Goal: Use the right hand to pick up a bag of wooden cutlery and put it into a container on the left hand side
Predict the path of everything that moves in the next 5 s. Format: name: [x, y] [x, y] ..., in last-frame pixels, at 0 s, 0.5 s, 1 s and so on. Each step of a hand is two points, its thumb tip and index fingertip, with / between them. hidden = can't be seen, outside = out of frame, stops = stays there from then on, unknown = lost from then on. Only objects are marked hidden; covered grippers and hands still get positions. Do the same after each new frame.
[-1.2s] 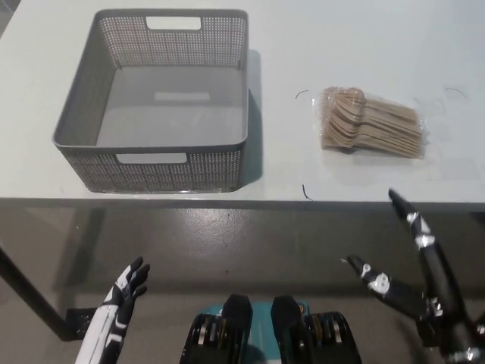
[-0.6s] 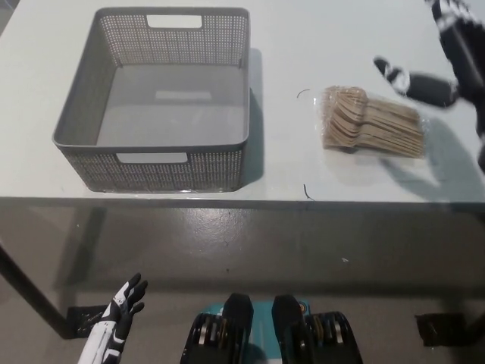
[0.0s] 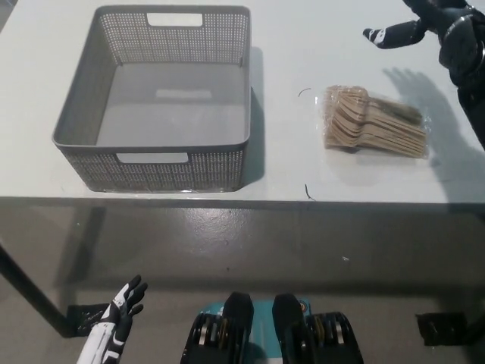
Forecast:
clear bag of wooden cutlery: [371, 123] [371, 123] [372, 121] [372, 120] [372, 119] [370, 119] [368, 118] [363, 112] [366, 98] [361, 58] [307, 25]
left robot hand: [129, 316]/[139, 276] [131, 318]/[142, 277] [134, 320]/[144, 278] [136, 321]/[146, 279] [138, 322]/[149, 280] [140, 318]/[150, 275] [142, 311]/[153, 268] [143, 308]/[154, 265] [143, 307]/[154, 263] [141, 315]/[151, 273] [143, 329]/[152, 288]
right robot hand: [365, 33]/[379, 0] [350, 80]/[360, 36] [341, 115]/[345, 76] [340, 131]/[342, 87] [352, 132]/[355, 86] [363, 140]/[369, 95] [359, 140]/[366, 96] [360, 131]/[365, 90] [367, 107]/[378, 71] [362, 60]/[387, 30] [311, 29]/[341, 0]

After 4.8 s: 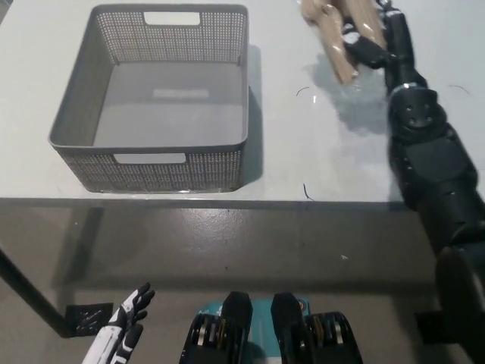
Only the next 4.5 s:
clear bag of wooden cutlery: [343, 23] [252, 29] [171, 35] [137, 108] [138, 132] stops
left robot hand: [140, 325]/[149, 284] [148, 335]/[157, 293] [162, 339]/[171, 298] [171, 338]/[180, 296] [174, 339]/[182, 296] [173, 339]/[181, 298] [165, 326]/[173, 286] [150, 297]/[159, 259] [140, 281]/[149, 246] [131, 284]/[142, 252]
right robot hand: [346, 28]/[378, 0] [258, 30]/[285, 0] [177, 29]/[204, 0] [133, 43]/[171, 0] [138, 31]/[186, 0] [235, 17]/[302, 0] [340, 151]/[389, 87] [362, 301]/[391, 244] [351, 330]/[371, 281] [342, 322]/[362, 275]

